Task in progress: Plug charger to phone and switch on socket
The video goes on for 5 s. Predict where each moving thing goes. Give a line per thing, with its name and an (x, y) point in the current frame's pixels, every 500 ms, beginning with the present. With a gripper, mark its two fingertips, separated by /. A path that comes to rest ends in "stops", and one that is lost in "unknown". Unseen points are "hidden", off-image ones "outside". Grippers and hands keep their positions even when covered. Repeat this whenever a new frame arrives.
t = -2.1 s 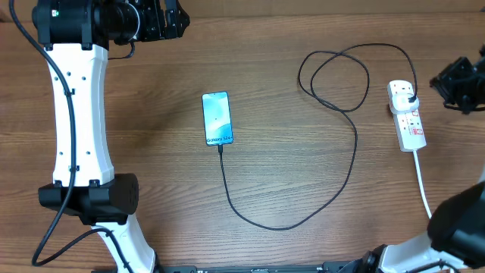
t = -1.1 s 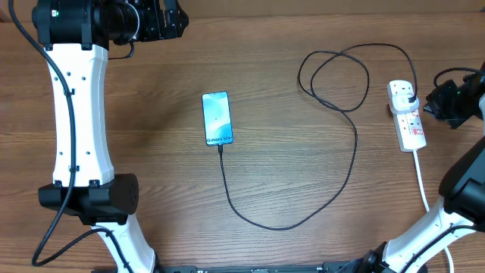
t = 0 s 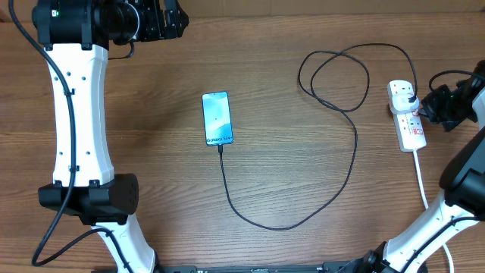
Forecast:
robot's right gripper: (423, 112)/(423, 112) (421, 110)/(421, 110) (419, 112)/(419, 112) (418, 113)/(418, 113) (417, 113)/(417, 113) (416, 113)/(416, 113) (413, 116)/(413, 116) (390, 124)/(390, 124) (429, 121)/(429, 121) (447, 68)/(450, 71) (378, 101)/(413, 111)

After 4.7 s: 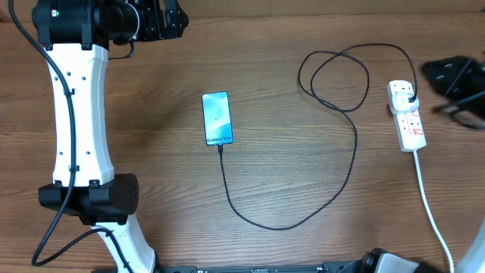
robot's left gripper: (147, 29)/(185, 21) (147, 29)/(185, 21) (147, 29)/(185, 21) (147, 29)/(185, 21) (147, 29)/(185, 21) (147, 29)/(185, 21) (147, 29)/(185, 21) (147, 29)/(185, 21) (147, 29)/(185, 21) (146, 34)/(185, 27) (145, 60)/(183, 56)
robot's right gripper: (414, 70)/(426, 76) (376, 106)/(411, 118) (365, 99)/(406, 97) (358, 93)/(408, 77) (347, 128)/(394, 113) (337, 147)/(380, 133) (331, 159)/(372, 147) stops

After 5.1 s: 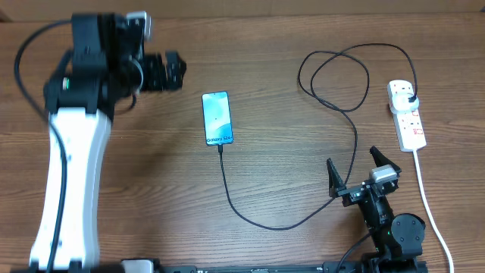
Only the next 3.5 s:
robot's left gripper: (144, 70)/(183, 67) (145, 123)/(184, 127) (137, 156)/(176, 157) (133, 163)/(173, 166) (128, 160)/(170, 162) stops

